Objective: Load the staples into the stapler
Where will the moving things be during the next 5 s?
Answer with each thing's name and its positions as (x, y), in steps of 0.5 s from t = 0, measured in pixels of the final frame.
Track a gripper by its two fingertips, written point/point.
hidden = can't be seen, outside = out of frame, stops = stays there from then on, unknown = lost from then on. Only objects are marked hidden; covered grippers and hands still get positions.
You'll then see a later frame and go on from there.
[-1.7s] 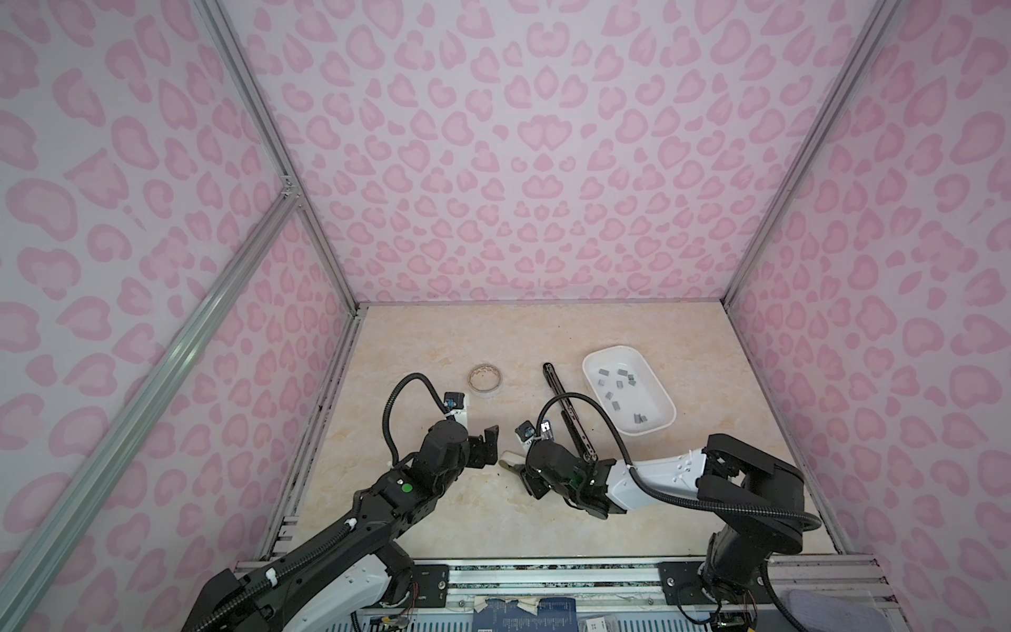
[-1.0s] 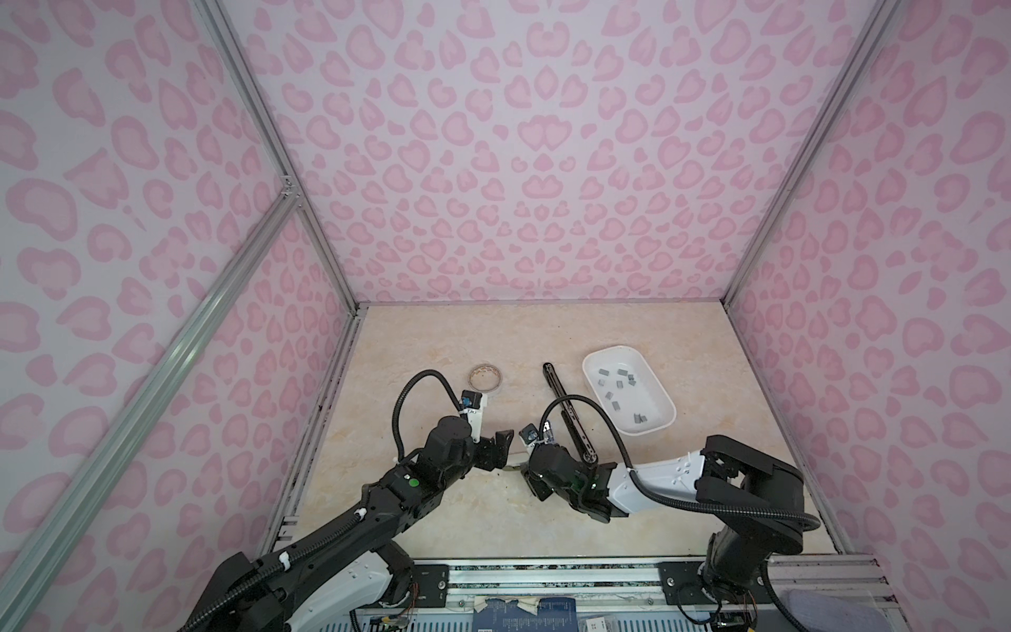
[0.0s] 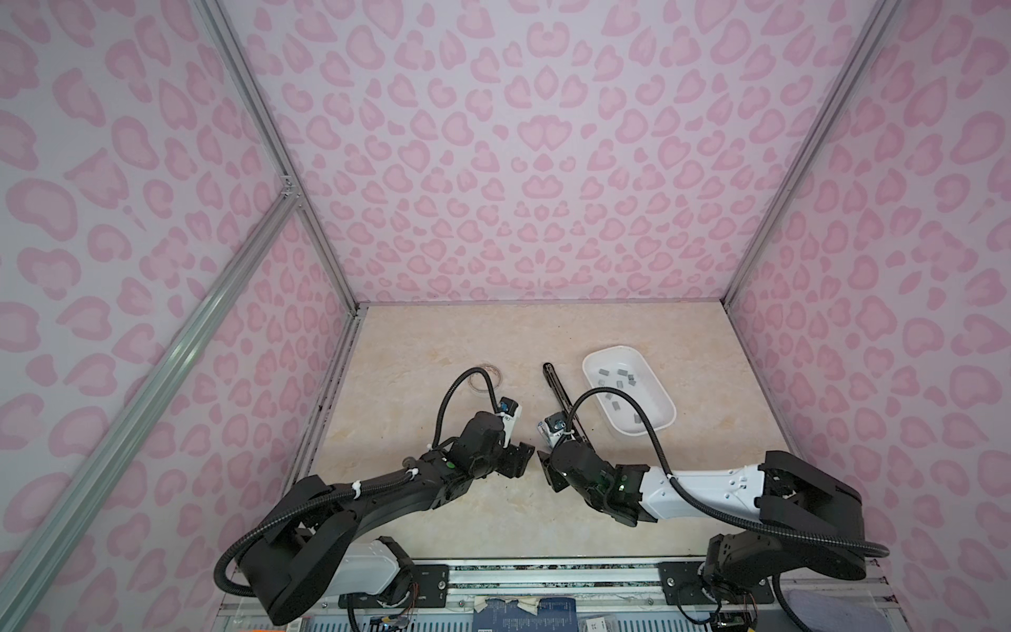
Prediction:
small beige stapler: hidden hidden hidden hidden hidden (526, 463) (520, 459) (517, 458) (516, 458) (513, 456) (509, 452)
robot's left gripper: (510, 439)/(534, 450) (519, 443)/(538, 454) (518, 446)/(532, 454) (525, 448)/(532, 453) (534, 447)/(541, 453) (532, 449)/(539, 455) (520, 443)/(527, 449) (518, 444)/(525, 450) (521, 444)/(528, 450) (512, 440)/(519, 445) (510, 436)/(518, 442)
robot's right gripper: (539, 452)/(560, 441) (559, 452)/(581, 441) (561, 453)/(584, 443) (556, 455)/(578, 445) (544, 444)/(562, 436) (537, 453)/(553, 445) (528, 465)/(544, 455) (543, 449)/(544, 449) (544, 429)/(545, 429) (519, 425)/(519, 424) (517, 440)/(518, 440)

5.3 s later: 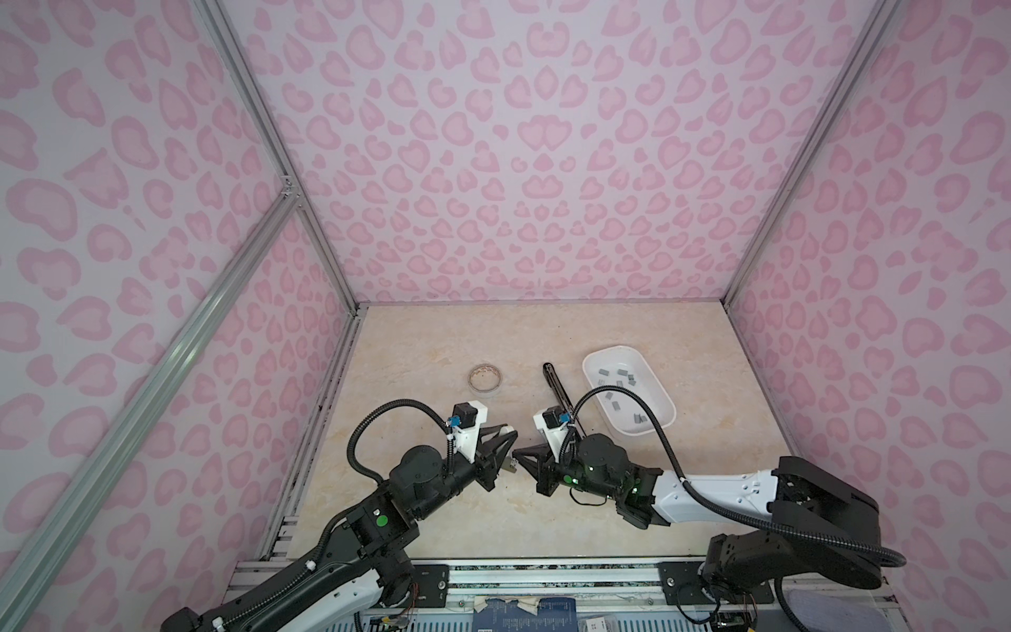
small beige stapler: (502, 452) (502, 452) (508, 460) (519, 475) (521, 479) (521, 480) (523, 468) hidden hidden hidden hidden
robot's left gripper: (508, 427)/(516, 432) (501, 421)/(509, 427) (515, 437)/(522, 445) (530, 459)/(534, 470) (531, 465)/(535, 476) (532, 465)/(535, 477) (511, 435)/(532, 475) (427, 421)/(470, 422) (402, 434)/(443, 428) stops
robot's right gripper: (512, 454)/(513, 454) (507, 472)/(515, 461) (514, 490)/(528, 453) (515, 501)/(518, 466) (514, 501)/(514, 478) (513, 499)/(513, 488) (517, 478)/(519, 469) (522, 455)/(530, 450) (526, 449)/(534, 445) (523, 450)/(538, 443) (522, 458)/(538, 450)

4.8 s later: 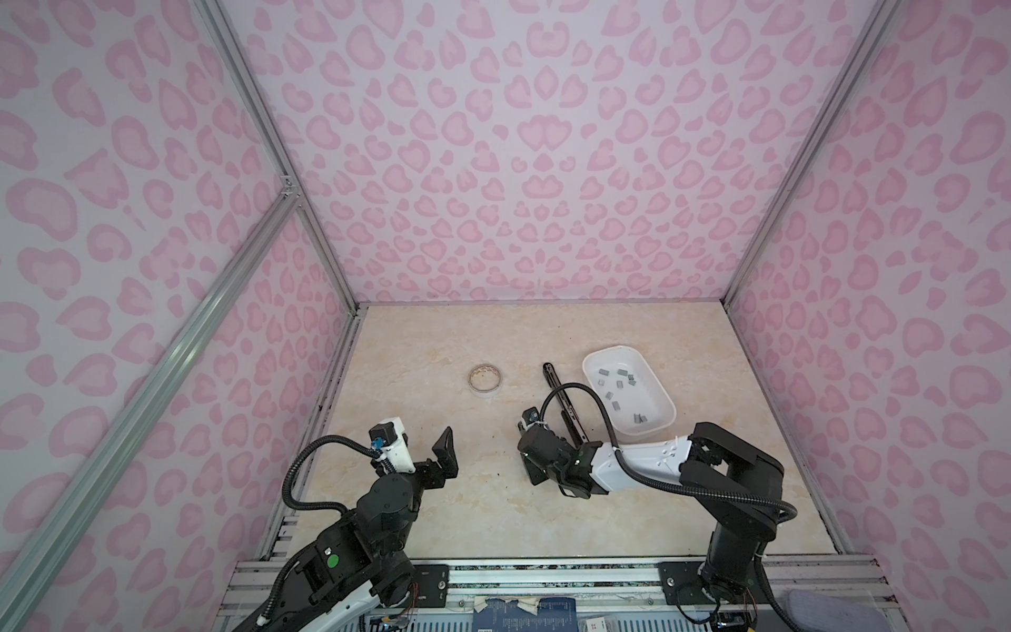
robot's left gripper: (407, 434)/(450, 428) (408, 434)/(450, 428) (417, 424)/(461, 420) (414, 396)/(457, 390) (411, 402)/(453, 400) (419, 402)/(460, 404) stops
robot's right gripper: (525, 456)/(542, 448) (521, 458)/(535, 451) (557, 393)/(576, 387) (598, 363)/(614, 360) (618, 380)/(629, 379) (614, 371)/(627, 369) (612, 366)/(626, 363) (614, 372)/(628, 370) (608, 372)/(621, 370) stops

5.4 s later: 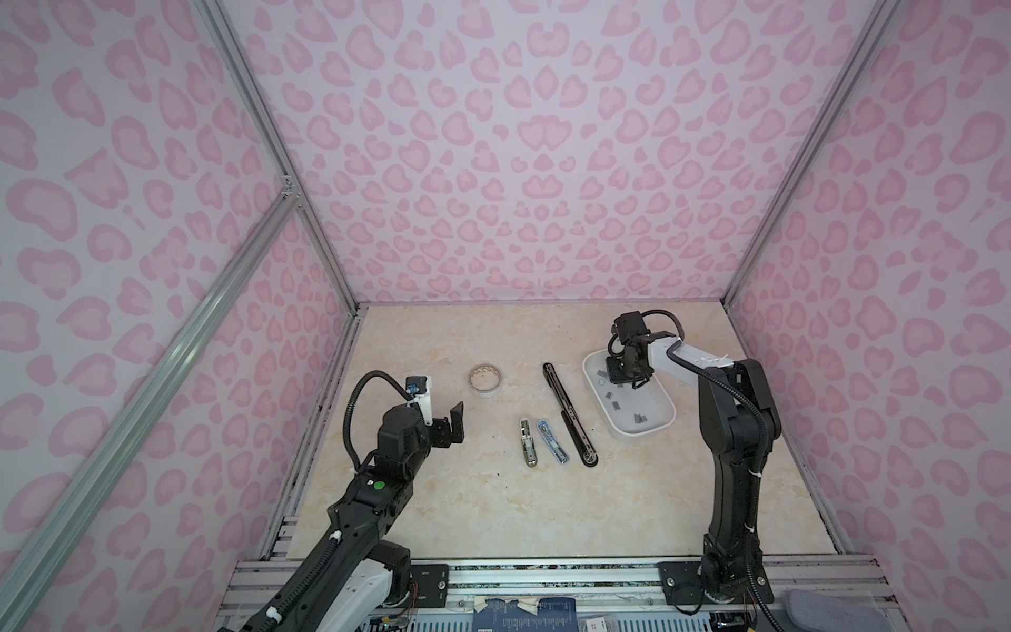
robot's left gripper: (419, 401)/(461, 404) (419, 401)/(461, 404) (419, 401)/(461, 404) (419, 401)/(461, 404) (419, 401)/(461, 403) (421, 412)/(461, 412) (426, 415)/(463, 410) (459, 415)/(490, 407) (473, 411)/(503, 408) (481, 419)/(509, 419) (482, 421)/(510, 420)
robot's right gripper: (614, 377)/(625, 376) (618, 376)/(630, 374) (620, 375)/(626, 374) (619, 376)/(627, 375) (620, 375)/(625, 375) (626, 378)/(630, 377) (617, 382)/(621, 381) (597, 399)/(601, 398) (585, 425)/(589, 425) (584, 431)/(587, 430) (584, 433)/(588, 433)

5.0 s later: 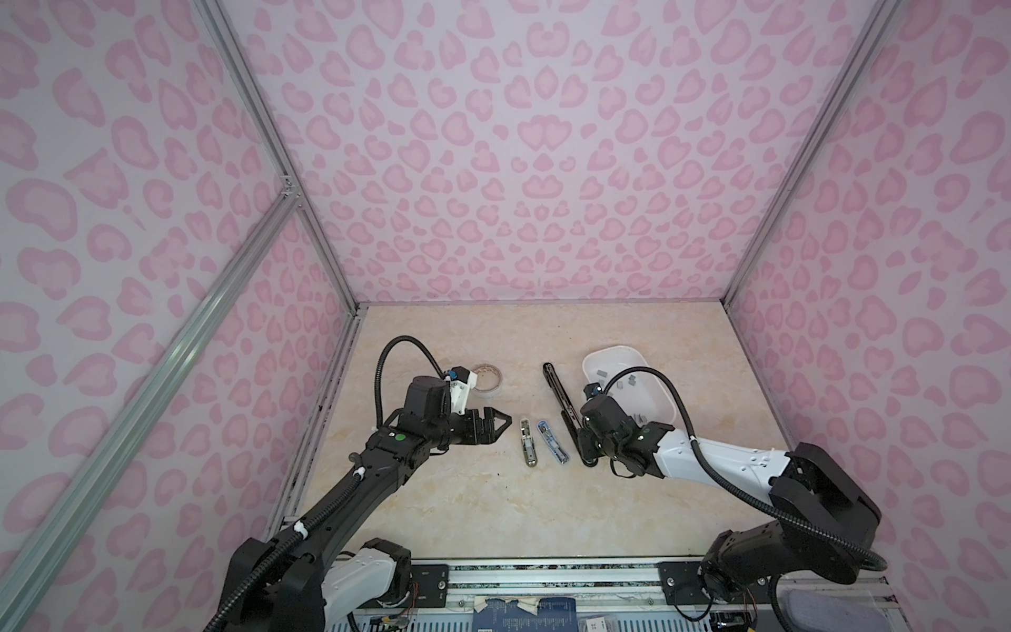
robot's left gripper: (482, 421)/(510, 420) (484, 420)/(512, 421) (484, 421)/(512, 422) (485, 422)/(513, 422) (486, 422)/(513, 422) (486, 422)/(514, 423) (486, 422)/(514, 422) (486, 421)/(513, 422) (446, 410)/(482, 414) (409, 417)/(450, 412) (405, 413)/(448, 411)
robot's right gripper: (584, 433)/(588, 433) (584, 433)/(587, 433) (583, 434)/(586, 433) (584, 437)/(587, 436) (589, 445)/(593, 444) (591, 448)/(600, 446) (592, 445)/(601, 443) (594, 448)/(602, 446) (626, 392)/(635, 391) (623, 370)/(631, 369) (613, 379)/(622, 379)

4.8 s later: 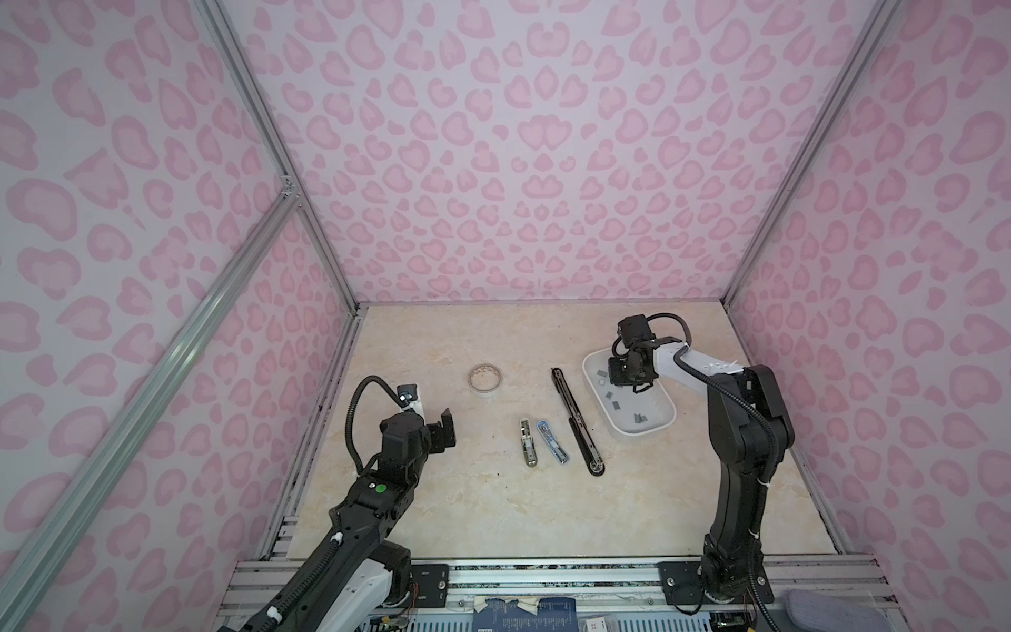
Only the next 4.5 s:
robot's left gripper: (405, 414)/(448, 411) (406, 413)/(449, 411) (408, 413)/(450, 411) (408, 413)/(451, 412) (409, 414)/(451, 413) (409, 414)/(452, 413) (409, 413)/(452, 412) (410, 413)/(452, 412) (422, 404)/(462, 404) (447, 415)/(481, 413)
robot's right gripper: (615, 377)/(623, 377) (613, 380)/(621, 380) (613, 383)/(621, 383) (615, 385)/(623, 384) (610, 384)/(617, 384) (610, 385)/(617, 384) (611, 386)/(618, 386) (612, 386)/(616, 386) (617, 374)/(620, 374) (582, 396)/(585, 394)

